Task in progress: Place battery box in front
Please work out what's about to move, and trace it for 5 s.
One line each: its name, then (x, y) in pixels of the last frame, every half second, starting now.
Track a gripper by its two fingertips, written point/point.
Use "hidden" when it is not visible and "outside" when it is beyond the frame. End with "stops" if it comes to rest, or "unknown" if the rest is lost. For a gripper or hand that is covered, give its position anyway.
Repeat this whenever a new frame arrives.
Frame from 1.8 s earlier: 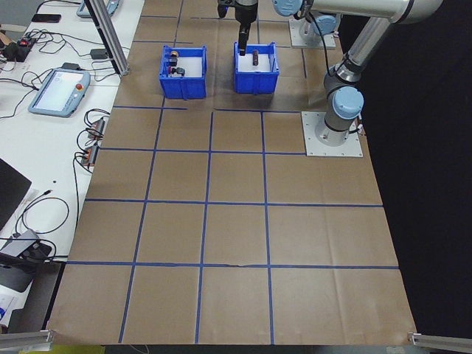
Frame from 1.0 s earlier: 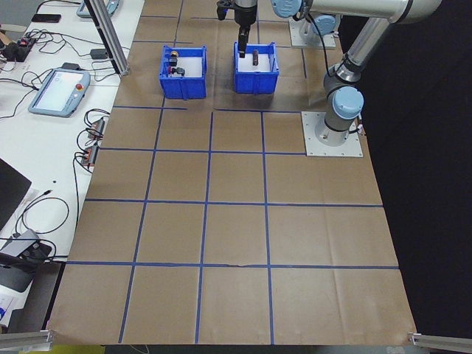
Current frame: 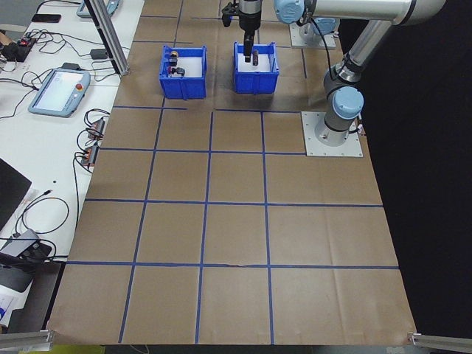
blue bin with black battery: (256, 69) (256, 69) (256, 69) (256, 69) (256, 69) (256, 69) (256, 69) (255, 68) (254, 68) (246, 72) (237, 77)
blue bin with push buttons: (184, 72) (184, 72) (184, 72) (184, 72) (184, 72) (184, 72) (184, 72) (183, 72) (182, 72) (179, 48) (175, 25)
left gripper: outside outside (190, 4)/(206, 10) (186, 20)/(204, 24) (184, 42)/(204, 44) (188, 53)/(208, 54) (192, 64)/(211, 64) (197, 65)/(208, 65) (201, 64)/(205, 64) (198, 41)/(202, 41) (195, 17)/(199, 17)
right gripper: (248, 62)/(248, 53) (254, 66)/(251, 57) (260, 69)/(254, 61) (274, 68)/(262, 61) (287, 65)/(269, 60) (286, 64)/(268, 61) (285, 63)/(266, 62) (280, 63)/(268, 62) (275, 64)/(271, 63) (268, 68)/(264, 67) (262, 73)/(257, 72)

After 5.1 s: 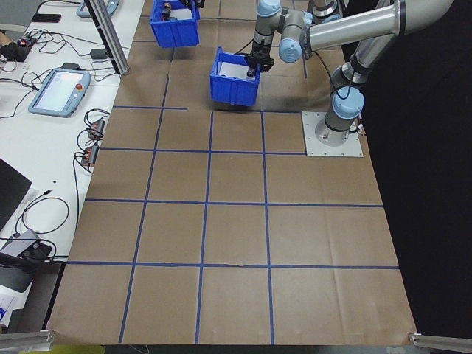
blue bin with black battery: (235, 77) (211, 72) (187, 66) (181, 65) stops
blue bin with push buttons: (175, 21) (186, 12) (197, 3) (207, 2) (217, 3) (224, 5) (231, 7) (237, 22) (243, 38) (248, 52) (251, 56)
left gripper: (195, 13)/(198, 13) outside outside outside outside outside (248, 1)/(251, 1) (253, 16)/(257, 16) (259, 32)/(263, 32) (264, 46)/(269, 46) (265, 48)/(273, 49)
right gripper: (260, 74)/(256, 73) (235, 69)/(231, 68) (209, 64)/(206, 62) (202, 62)/(198, 61) (200, 61)/(196, 61) (203, 59)/(194, 57) (206, 56)/(192, 54) (218, 59)/(208, 54) (229, 61)/(225, 54) (240, 64)/(240, 56) (244, 70)/(244, 61)

